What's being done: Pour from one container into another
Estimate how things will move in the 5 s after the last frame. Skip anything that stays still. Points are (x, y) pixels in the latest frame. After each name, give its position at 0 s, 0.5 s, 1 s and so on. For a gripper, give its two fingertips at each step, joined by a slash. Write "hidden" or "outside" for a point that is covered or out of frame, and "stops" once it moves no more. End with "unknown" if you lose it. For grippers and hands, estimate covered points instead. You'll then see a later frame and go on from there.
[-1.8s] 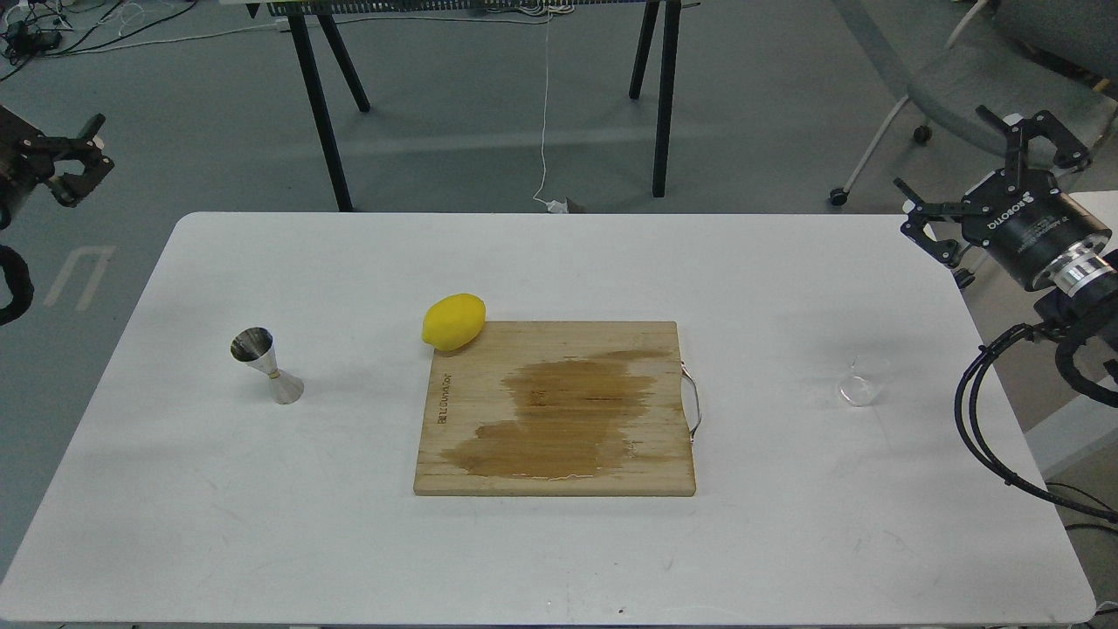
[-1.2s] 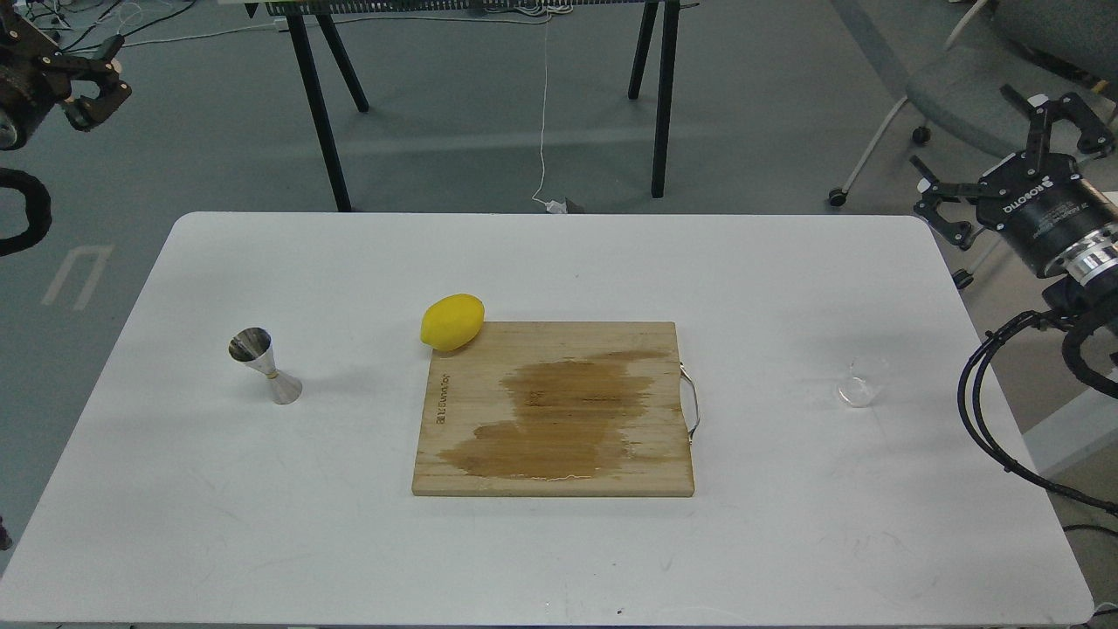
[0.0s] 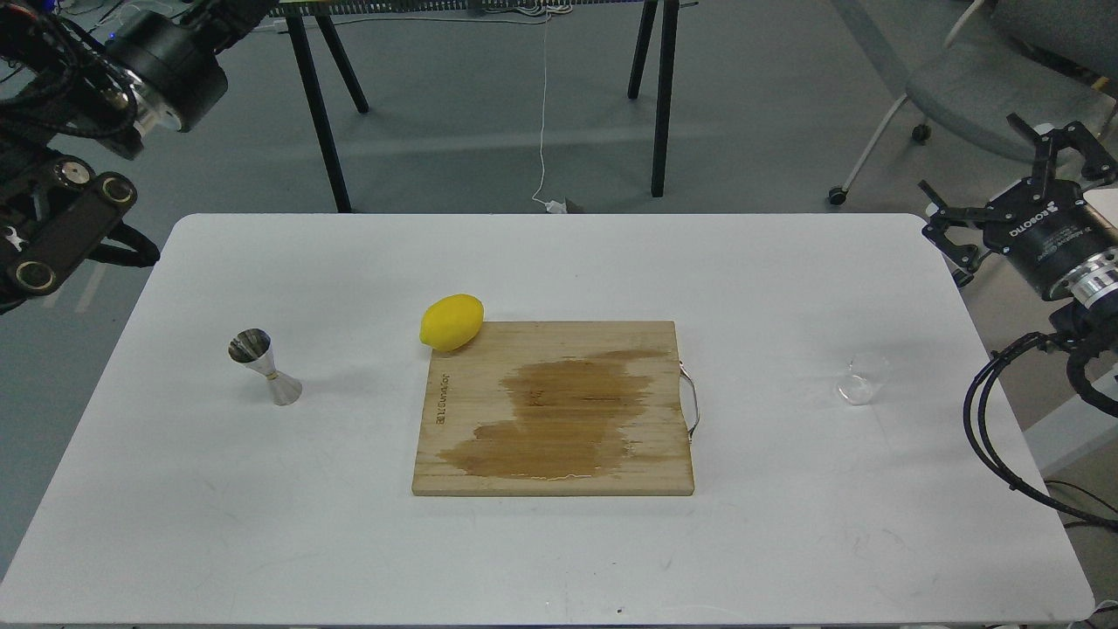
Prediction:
steel jigger: (267, 365) (267, 365) (267, 365) (267, 365) (267, 365) (267, 365) (267, 365) (267, 364) (283, 290) (441, 229) (559, 317)
robot's left gripper: outside (158, 169)/(81, 152) (179, 398)/(112, 391) (248, 410)/(188, 408) (277, 383)/(218, 383) (296, 369)/(236, 370) (312, 354)/(262, 357) (288, 357)/(270, 358) (280, 338)/(280, 338) (499, 183)/(499, 183) (561, 311)/(561, 311)
robot's right gripper: (1008, 127)/(927, 186) (1020, 133)/(938, 190) (1035, 150)/(953, 204) (1036, 140)/(953, 195) (1045, 132)/(959, 187) (1049, 129)/(962, 184) (1053, 127)/(965, 182) (1054, 128)/(967, 183) (1056, 130)/(968, 185) (1069, 136)/(981, 188) (1076, 145)/(988, 196)

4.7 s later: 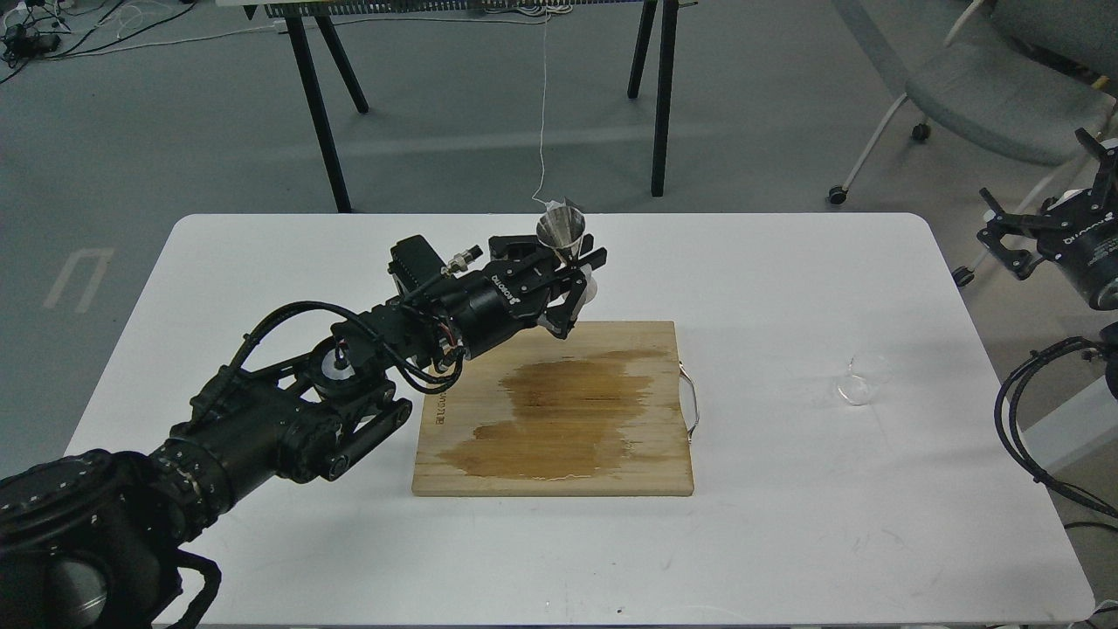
steel jigger: (570, 253) (549, 375) (559, 383) (561, 394) stops
robot's left gripper: (586, 251)/(586, 251) (562, 376)/(562, 376) (585, 394)/(564, 369) (589, 407)/(550, 358) (573, 429)/(532, 382) (561, 440)/(519, 395) (533, 424)/(490, 381) (326, 293)/(275, 290) (106, 114)/(149, 182) (99, 122)/(155, 188) (146, 159)/(195, 221)
robot's right gripper: (1075, 143)/(987, 194) (1074, 147)/(987, 199) (1069, 150)/(983, 202) (1064, 151)/(978, 202) (1058, 156)/(973, 206) (1049, 158)/(965, 207) (1052, 158)/(967, 206) (1044, 156)/(960, 205) (872, 109)/(810, 167) (954, 163)/(882, 177) (950, 331)/(888, 354)

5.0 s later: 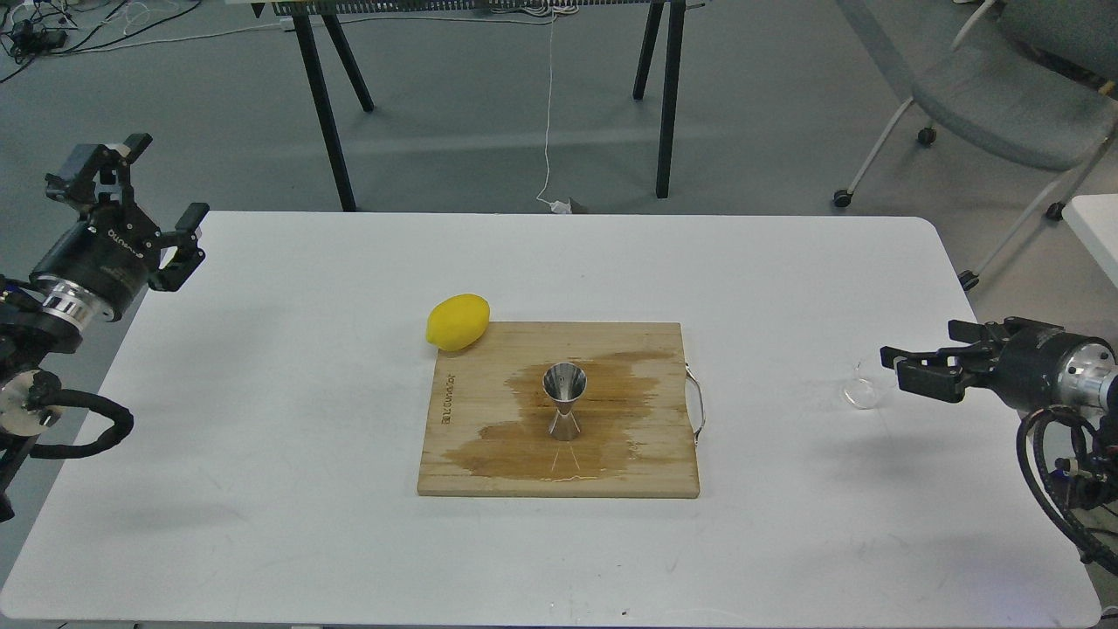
small clear glass cup: (863, 381) (863, 381) (863, 381) (863, 381) (863, 381) (865, 381) (868, 381) (868, 381) (868, 336) (786, 164) (568, 197)
robot's left gripper: (145, 157)/(195, 219) (147, 177)/(195, 238) (153, 182)/(200, 243) (150, 187)/(197, 248) (155, 189)/(201, 249) (146, 192)/(193, 252) (147, 194)/(193, 254) (142, 197)/(188, 257) (143, 202)/(189, 262) (152, 215)/(197, 273) (154, 216)/(198, 274)
robot's right gripper: (950, 327)/(887, 350) (950, 396)/(888, 405) (937, 385)/(875, 398) (905, 391)/(845, 403) (893, 378)/(839, 390) (878, 382)/(836, 394) (874, 384)/(839, 393) (872, 386)/(842, 394) (870, 350)/(842, 359) (769, 122)/(744, 148) (563, 185)/(563, 226)

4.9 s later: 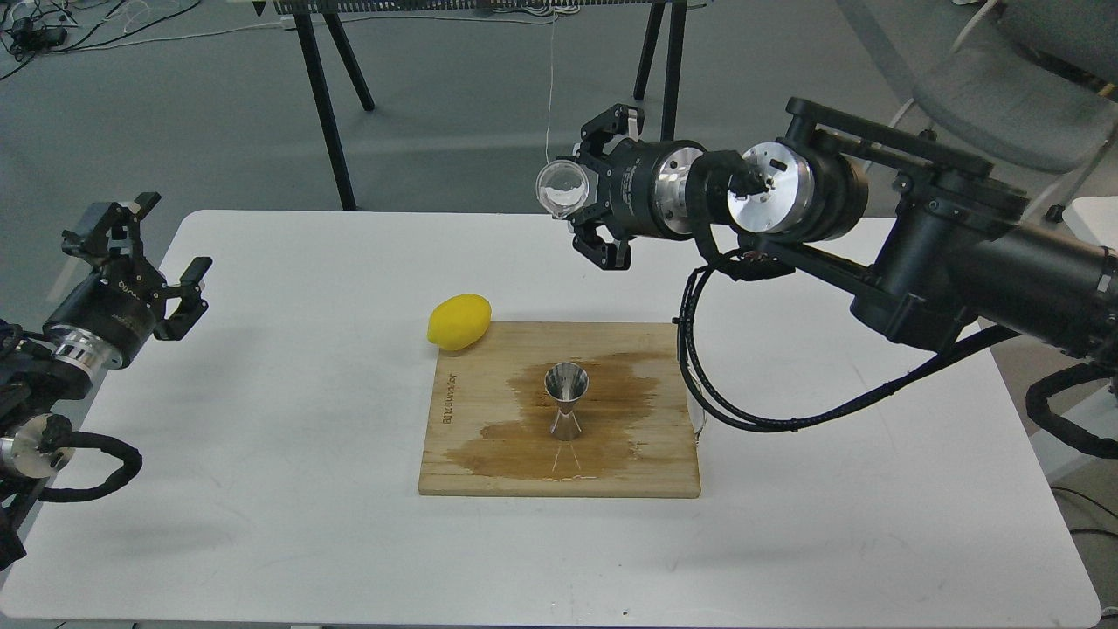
small clear glass cup: (566, 187) (585, 271) (570, 293) (556, 292) (551, 292) (547, 296) (544, 302) (689, 238) (842, 211) (920, 305) (879, 371)
robot's left gripper: (154, 216)/(198, 274) (174, 219)/(218, 277) (174, 229)/(217, 286) (174, 229)/(217, 287) (174, 231)/(217, 288) (174, 232)/(217, 289) (173, 232)/(216, 289) (172, 237)/(214, 294) stops
robot's right gripper: (568, 168)/(563, 208) (575, 256)/(592, 288) (554, 269)/(576, 292) (543, 273)/(567, 290) (538, 275)/(563, 291) (535, 278)/(559, 294) (526, 283)/(551, 294) (603, 165)/(604, 206) (850, 213)/(820, 229) (922, 308)/(891, 314) (883, 375)/(853, 381)

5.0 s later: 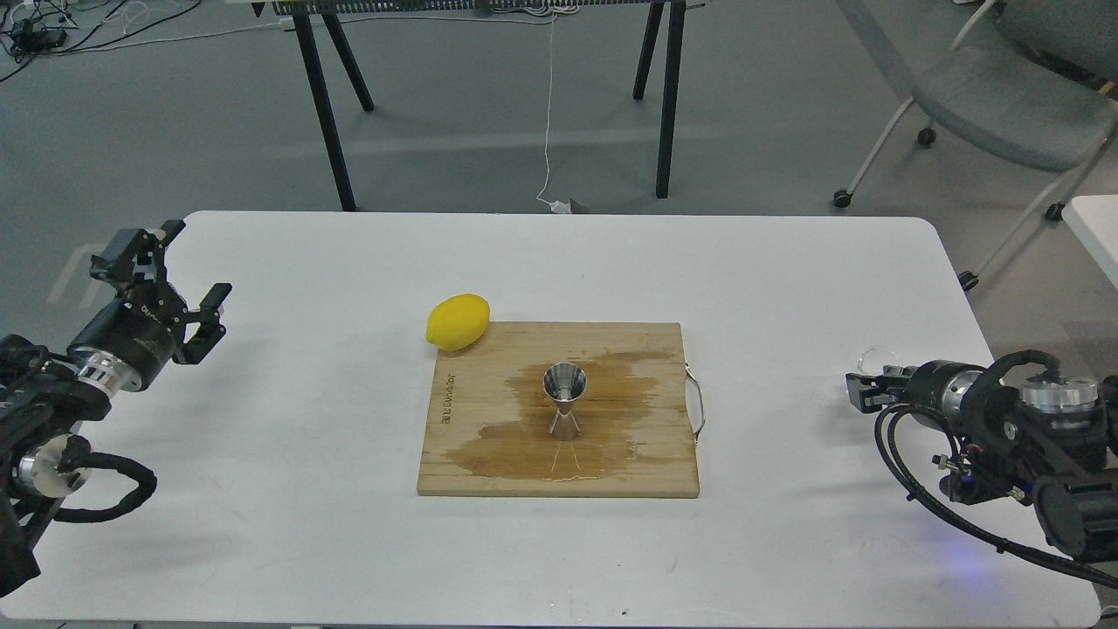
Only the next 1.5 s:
small clear glass cup: (879, 372) (869, 373) (860, 373) (852, 374)
robot's right gripper: (883, 375)/(852, 381) (878, 375)/(838, 383) (880, 359)/(820, 371) (890, 240)/(826, 264)

